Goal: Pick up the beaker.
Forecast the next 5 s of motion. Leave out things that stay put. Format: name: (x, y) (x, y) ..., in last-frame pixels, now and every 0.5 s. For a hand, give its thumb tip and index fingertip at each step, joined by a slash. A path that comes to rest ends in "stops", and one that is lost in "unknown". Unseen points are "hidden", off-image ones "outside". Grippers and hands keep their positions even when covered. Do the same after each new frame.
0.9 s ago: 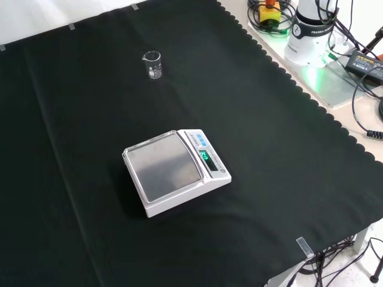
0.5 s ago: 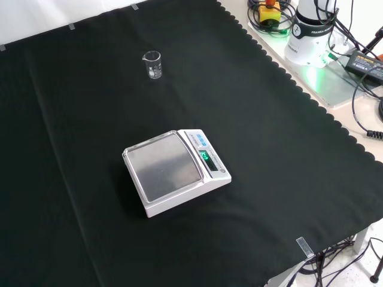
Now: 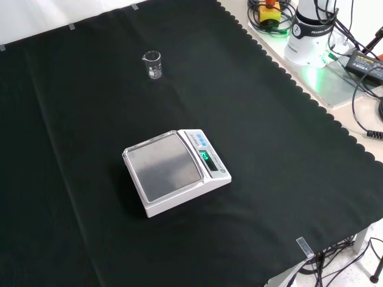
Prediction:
white robot hand: outside outside outside outside outside (180, 30)/(142, 17) (175, 35)/(139, 24) (171, 42)/(136, 32) (169, 51)/(134, 43) (167, 59)/(133, 54) (165, 65)/(132, 61)

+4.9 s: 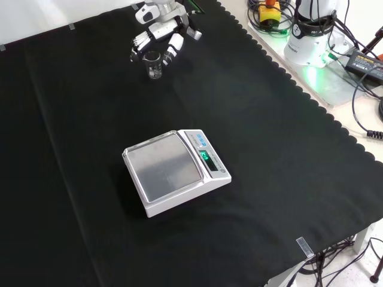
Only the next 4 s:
small glass beaker: (153, 65) (153, 65) (160, 65) (165, 58) (169, 51) (178, 25) (185, 15) (190, 15) (195, 15)
white robot hand: (165, 65)/(132, 60) (166, 67)/(134, 64) (169, 70)/(144, 67) (174, 67)/(150, 60) (178, 64)/(156, 54) (189, 36)/(165, 28) (198, 25)/(172, 18) (204, 26)/(176, 19) (210, 26)/(181, 20)

